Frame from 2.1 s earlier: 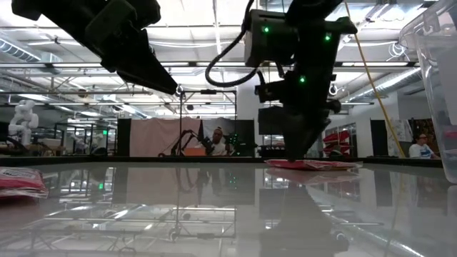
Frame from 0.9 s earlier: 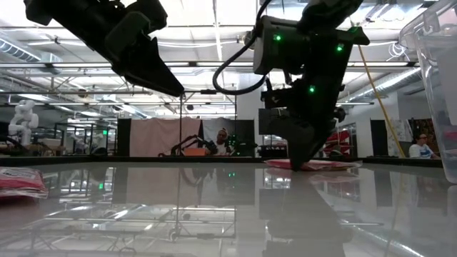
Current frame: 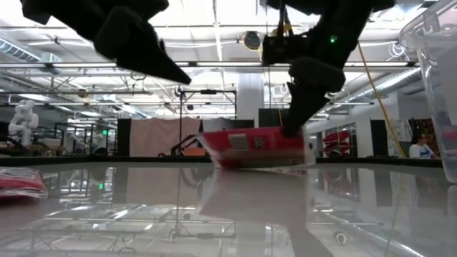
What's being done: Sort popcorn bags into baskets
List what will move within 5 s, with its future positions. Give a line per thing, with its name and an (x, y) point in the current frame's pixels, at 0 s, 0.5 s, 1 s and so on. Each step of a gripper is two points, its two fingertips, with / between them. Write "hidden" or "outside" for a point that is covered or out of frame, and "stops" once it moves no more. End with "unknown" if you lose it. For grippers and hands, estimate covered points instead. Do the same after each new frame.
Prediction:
red popcorn bag: (256, 148) (234, 143) (235, 143) (248, 106) (261, 69) (257, 69) (257, 78) (300, 64) (334, 1) hidden hidden
robot's left gripper: (190, 80)/(189, 79) (201, 124)/(199, 141) (199, 140)/(198, 141) (206, 98)/(206, 100) (215, 60)/(215, 63) (215, 62)/(214, 65) (215, 61)/(213, 68) (199, 56)/(201, 88) (195, 82)/(200, 102) (190, 102)/(194, 117) (190, 108)/(193, 120)
robot's right gripper: (285, 135)/(285, 135) (265, 126)/(265, 126) (268, 126)/(268, 126) (271, 51)/(274, 75) (261, 63)/(262, 98) (254, 48)/(246, 85) (254, 70)/(254, 72) (293, 53)/(293, 54) outside outside outside

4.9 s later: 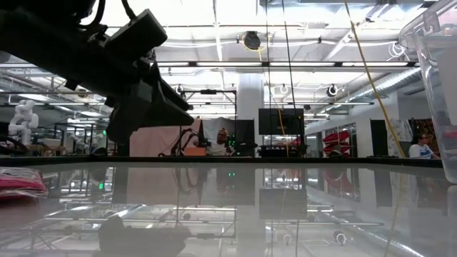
red popcorn bag: (11, 183) (11, 183) (11, 183) (11, 183) (11, 183) (11, 183) (11, 183) (11, 183) (9, 183) (89, 143) (127, 158)
robot's left gripper: (189, 106)/(192, 119) (192, 112)/(195, 124) (192, 112)/(195, 124) (193, 113)/(196, 125) (194, 117)/(195, 129) (149, 128)/(135, 131) (66, 161)/(6, 160) (56, 152)/outside (21, 186)/outside (81, 124)/(80, 124) (149, 59)/(149, 59)
robot's right gripper: outside outside outside outside outside outside (284, 6)/(282, 11) (252, 56)/(252, 60) (245, 48)/(244, 51) (233, 37)/(233, 40) (229, 40)/(230, 43)

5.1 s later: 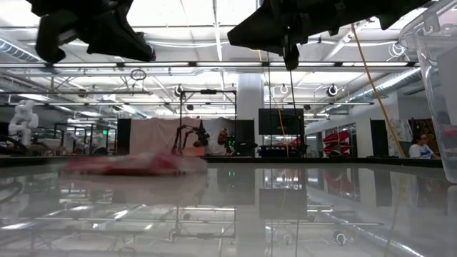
red popcorn bag: (131, 165) (129, 165) (127, 165) (135, 164) (145, 162) (166, 156) (173, 161) (180, 163) (189, 155) (198, 147) (203, 139)
robot's left gripper: (152, 58)/(152, 58) (148, 96)/(146, 97) (103, 146)/(88, 147) (83, 155)/(65, 159) (73, 170)/(64, 173) (103, 143)/(103, 143) (140, 114)/(140, 114) (119, 154)/(109, 157) (127, 176)/(124, 179) (151, 139)/(151, 139) (158, 119)/(158, 119)
robot's right gripper: (229, 39)/(230, 42) (220, 54)/(222, 58) (215, 59)/(216, 62) (214, 60)/(216, 63) (213, 54)/(214, 58) (213, 52)/(215, 56) (212, 73)/(218, 77) (207, 81)/(214, 88) (192, 111)/(200, 116) (205, 123)/(210, 117) (215, 145)/(217, 132)

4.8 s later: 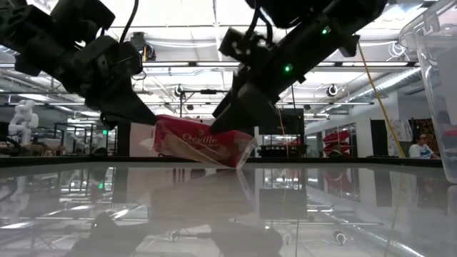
red popcorn bag: (203, 142) (204, 134) (206, 126) (224, 100) (214, 58) (213, 13) (210, 5) (198, 31) (187, 56) (180, 79) (183, 96)
robot's left gripper: (156, 122)/(156, 122) (161, 110)/(161, 110) (166, 88)/(164, 80) (157, 85)/(156, 78) (158, 100)/(157, 93) (183, 52)/(180, 41) (193, 36)/(189, 24) (199, 32)/(199, 31) (177, 81)/(177, 80) (144, 99)/(143, 98) (152, 121)/(151, 122)
robot's right gripper: (211, 131)/(215, 117) (209, 140)/(211, 135) (212, 129)/(213, 128) (232, 96)/(232, 97) (217, 60)/(218, 61) (216, 9)/(216, 10) outside outside (249, 41)/(253, 53) (236, 9)/(240, 17) (203, 40)/(206, 44)

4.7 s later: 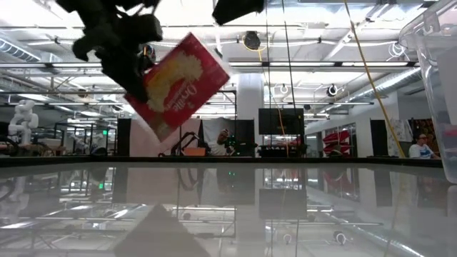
red popcorn bag: (179, 87) (185, 102) (192, 117) (196, 121) (202, 117) (217, 115) (231, 110) (205, 99) (204, 108) (201, 118) (199, 129)
robot's left gripper: (146, 101)/(145, 100) (158, 124)/(157, 124) (161, 123)/(160, 123) (162, 123)/(161, 123) (166, 120)/(164, 121) (171, 118)/(168, 119) (160, 137)/(156, 139) (165, 128)/(155, 124) (165, 115)/(164, 114) (165, 120)/(164, 120) (161, 127)/(161, 127)
robot's right gripper: (215, 18)/(219, 24) (203, 54)/(206, 58) (202, 78)/(204, 81) (205, 70)/(206, 71) (206, 96)/(211, 97) (219, 99)/(219, 100) (241, 94)/(241, 94) (213, 84)/(213, 84) (221, 103)/(221, 103) (233, 57)/(237, 66) (206, 108)/(209, 114)

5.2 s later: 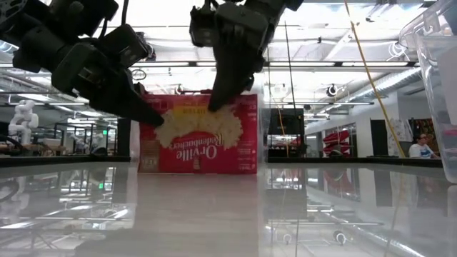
red popcorn bag: (199, 133) (282, 46) hidden hidden hidden hidden hidden hidden hidden hidden hidden
robot's left gripper: (165, 124)/(162, 122) (172, 114)/(165, 109) (172, 114)/(166, 110) (169, 119)/(164, 114) (165, 121)/(160, 117) (166, 121)/(160, 117) (166, 121)/(160, 117) (162, 128)/(156, 125) (113, 130)/(108, 126) (21, 151)/(5, 150) outside
robot's right gripper: (211, 110)/(212, 112) (280, 27)/(280, 27) outside outside outside outside outside outside (255, 10)/(257, 20) (165, 52)/(172, 56) (153, 73)/(160, 76)

